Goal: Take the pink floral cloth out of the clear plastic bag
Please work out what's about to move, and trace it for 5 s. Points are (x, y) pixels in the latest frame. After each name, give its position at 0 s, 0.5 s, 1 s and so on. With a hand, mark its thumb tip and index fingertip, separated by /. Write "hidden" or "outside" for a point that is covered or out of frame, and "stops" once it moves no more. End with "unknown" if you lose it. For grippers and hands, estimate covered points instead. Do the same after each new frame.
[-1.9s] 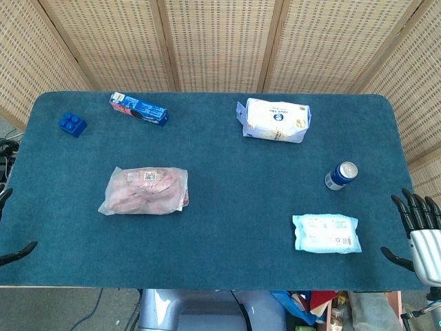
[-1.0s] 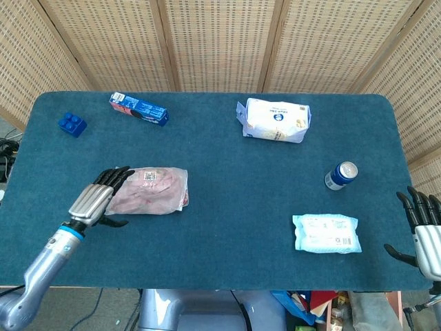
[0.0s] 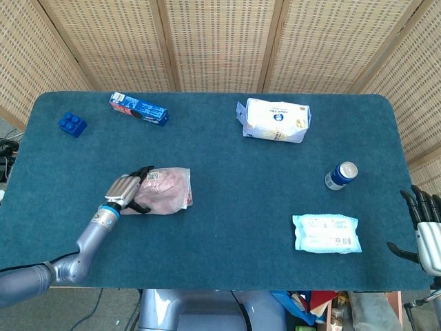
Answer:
clear plastic bag: (153, 192) (162, 197) (181, 185) (207, 177) (226, 178) (234, 180) (237, 179) (238, 177) (239, 177) (236, 176) (236, 180)
pink floral cloth: (154, 192) (163, 197) (183, 186) (210, 178) (228, 179) (237, 180) stops
left robot hand: (150, 210)/(154, 167) (154, 208)/(155, 182) (171, 200)/(172, 173) (193, 194)/(196, 166) (210, 195)/(214, 167) (221, 197)/(224, 168) (224, 195)/(228, 166) (225, 194)/(230, 165) (227, 194)/(231, 164) (226, 194)/(229, 164) (223, 200)/(231, 163)
right robot hand: (387, 243)/(401, 191) (380, 241)/(392, 188) (356, 228)/(365, 176) (322, 208)/(324, 172) (299, 191)/(300, 160) (273, 191)/(270, 162) (264, 196)/(251, 154) (263, 194)/(251, 152) (264, 191)/(252, 154) (262, 191)/(248, 155) (259, 196)/(247, 160)

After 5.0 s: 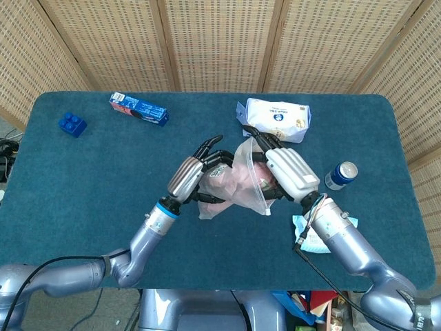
clear plastic bag: (237, 180) (226, 184) (213, 221) (189, 229) (176, 211) (189, 208) (197, 205) (201, 205) (202, 205) (201, 203) (178, 188)
pink floral cloth: (239, 181) (236, 183) (218, 220) (193, 226) (178, 211) (191, 207) (200, 205) (204, 204) (205, 204) (207, 201) (230, 178)
left robot hand: (225, 201)/(233, 164) (192, 194)/(197, 141) (147, 196)/(153, 148) (128, 200)/(137, 155) (125, 206)/(137, 167) (133, 210)/(151, 176) (153, 209)/(172, 184) (173, 208)/(187, 187) (180, 205)/(187, 194) (178, 204)/(183, 194) (144, 187)/(149, 176)
right robot hand: (260, 195)/(247, 159) (250, 203)/(245, 176) (231, 224)/(219, 202) (204, 225)/(194, 204) (190, 207)/(184, 187) (207, 205)/(202, 184) (218, 203)/(213, 181) (222, 203)/(216, 181) (224, 203)/(217, 181) (228, 201)/(221, 178) (252, 180)/(254, 158)

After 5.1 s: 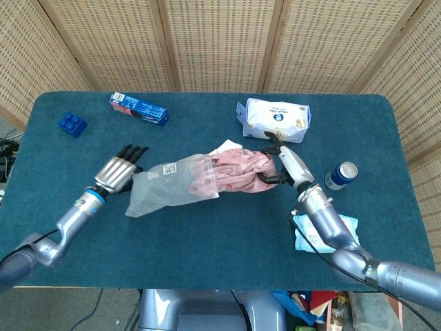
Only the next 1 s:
clear plastic bag: (172, 185) (102, 147) (104, 159)
pink floral cloth: (236, 172) (280, 170) (275, 188)
left robot hand: (136, 183)/(141, 172) (56, 159)/(60, 149) (38, 190)/(35, 142)
right robot hand: (258, 174)/(262, 153) (289, 166)/(293, 148) (294, 192)/(300, 138)

